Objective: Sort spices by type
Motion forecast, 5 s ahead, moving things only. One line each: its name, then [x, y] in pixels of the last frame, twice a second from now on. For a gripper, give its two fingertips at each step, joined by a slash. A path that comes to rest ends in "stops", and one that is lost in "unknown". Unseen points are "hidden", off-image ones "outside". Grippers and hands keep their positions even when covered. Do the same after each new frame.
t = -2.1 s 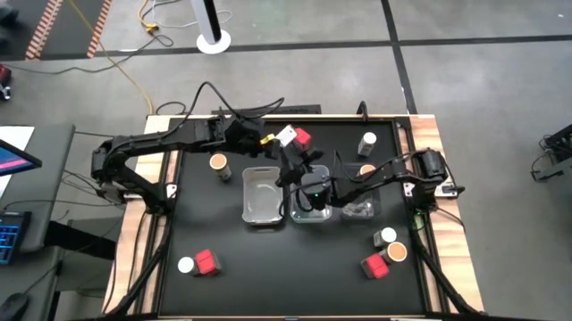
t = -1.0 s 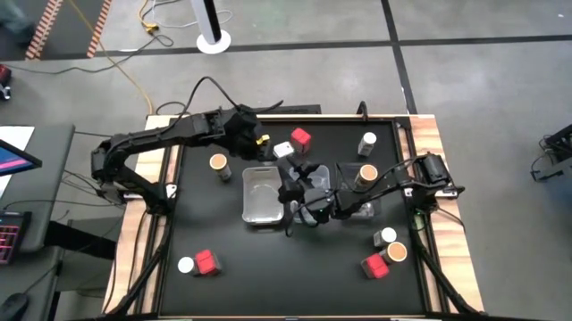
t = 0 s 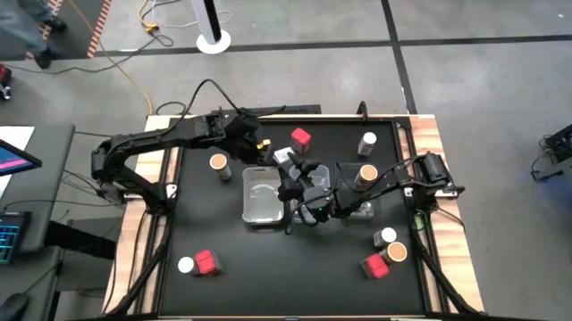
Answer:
white-capped spice bottle: [282, 156] [283, 157] [283, 157] [283, 157] [283, 158] [283, 158] [290, 160] [286, 178] [308, 174] [304, 174] [300, 175]
robot's left gripper: [268, 164]/[277, 165] [269, 164]/[277, 166] [269, 164]/[277, 166] [269, 161]/[276, 165] [267, 154]/[276, 162] [266, 153]/[274, 163] [251, 140]/[260, 153] [254, 156]/[260, 170] [256, 172]/[257, 189] [262, 171]/[262, 188] [274, 168]/[276, 186]
robot's right gripper: [278, 165]/[290, 150] [275, 162]/[287, 145] [277, 160]/[285, 149] [277, 162]/[285, 151] [277, 162]/[285, 151] [278, 161]/[286, 150] [288, 162]/[298, 153] [282, 180]/[291, 169] [307, 178]/[311, 165] [303, 181]/[303, 168] [299, 182]/[299, 169]

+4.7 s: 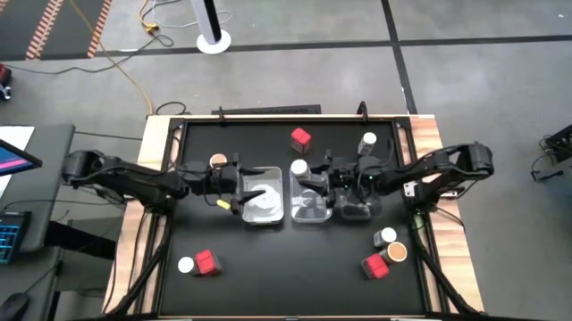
robot's left gripper: [267, 173]/[267, 192] [286, 167]/[286, 185] [303, 165]/[301, 184] [305, 168]/[303, 183] stops

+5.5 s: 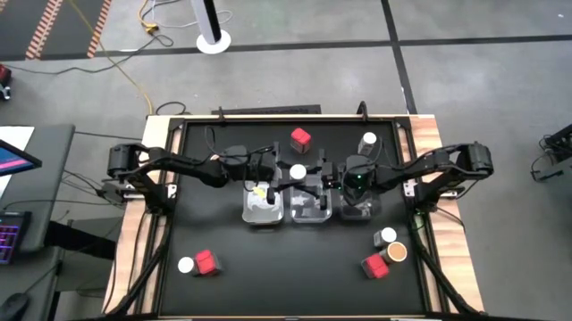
white-capped spice bottle: [299, 177] [297, 171] [295, 164] [290, 157] [287, 155] [286, 156] [287, 157] [289, 159] [290, 161] [301, 163] [312, 165]
robot's left gripper: [304, 171]/[303, 183] [304, 171]/[303, 184] [303, 162]/[303, 175] [292, 144]/[298, 154] [288, 146]/[295, 155] [287, 143]/[295, 153] [291, 147]/[297, 157] [291, 147]/[298, 157] [290, 146]/[298, 158] [289, 145]/[299, 158] [281, 143]/[290, 159]
robot's right gripper: [294, 184]/[295, 169] [293, 186]/[295, 167] [299, 183]/[301, 159] [306, 180]/[310, 160] [300, 182]/[305, 160] [285, 170]/[298, 149] [278, 170]/[291, 150] [281, 164]/[291, 150] [282, 165]/[291, 151] [283, 165]/[290, 153] [293, 163]/[300, 150]

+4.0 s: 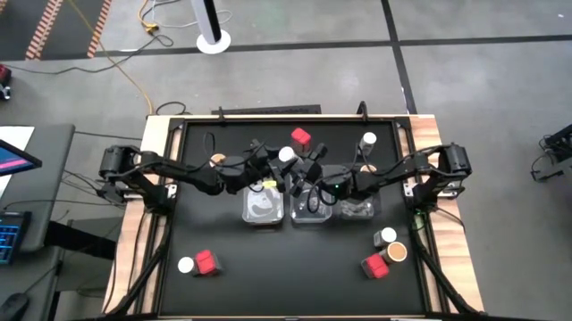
white-capped spice bottle: [290, 161] [301, 163] [312, 165] [324, 167] [316, 171] [308, 176] [302, 180] stops
robot's left gripper: [290, 146]/[298, 158] [289, 145]/[299, 158] [281, 143]/[290, 159] [276, 166]/[279, 185] [255, 167]/[257, 185] stops
robot's right gripper: [282, 165]/[291, 151] [283, 165]/[290, 153] [293, 163]/[300, 150] [316, 166]/[321, 153] [317, 174]/[321, 161] [303, 178]/[305, 166] [296, 181]/[298, 168] stops

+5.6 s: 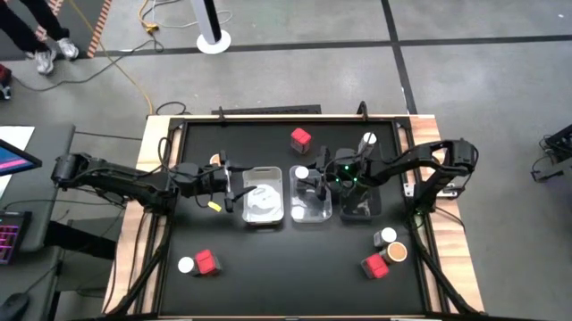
robot's left gripper: [255, 169]/[257, 187] [255, 169]/[257, 187] [255, 169]/[257, 187] [255, 169]/[257, 187] [255, 171]/[257, 188] [255, 171]/[257, 189] [253, 168]/[257, 186] [252, 162]/[257, 178] [247, 142]/[255, 156] [240, 132]/[249, 147] [234, 144]/[242, 160]
robot's right gripper: [297, 180]/[299, 167] [297, 180]/[299, 167] [297, 180]/[299, 167] [297, 181]/[300, 164] [296, 177]/[298, 159] [304, 169]/[307, 150] [319, 170]/[325, 153] [327, 168]/[335, 151] [329, 158]/[338, 142] [328, 157]/[337, 142] [343, 159]/[357, 146]

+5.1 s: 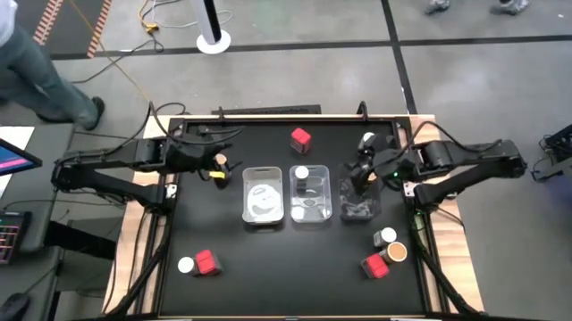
robot's left gripper: [235, 145]/[242, 161] [233, 151]/[242, 165] [237, 168]/[245, 183] [236, 198]/[240, 216] [239, 225]/[234, 245] [243, 217]/[247, 236] [267, 193]/[269, 213] [245, 183]/[247, 201] stops
robot's right gripper: [343, 162]/[357, 150] [337, 171]/[351, 161] [347, 181]/[361, 170] [352, 182]/[364, 167] [353, 185]/[363, 168] [353, 192]/[363, 175] [351, 195]/[362, 179] [356, 228]/[372, 216] [370, 267]/[390, 259] [376, 283]/[396, 276] [375, 279]/[394, 272]

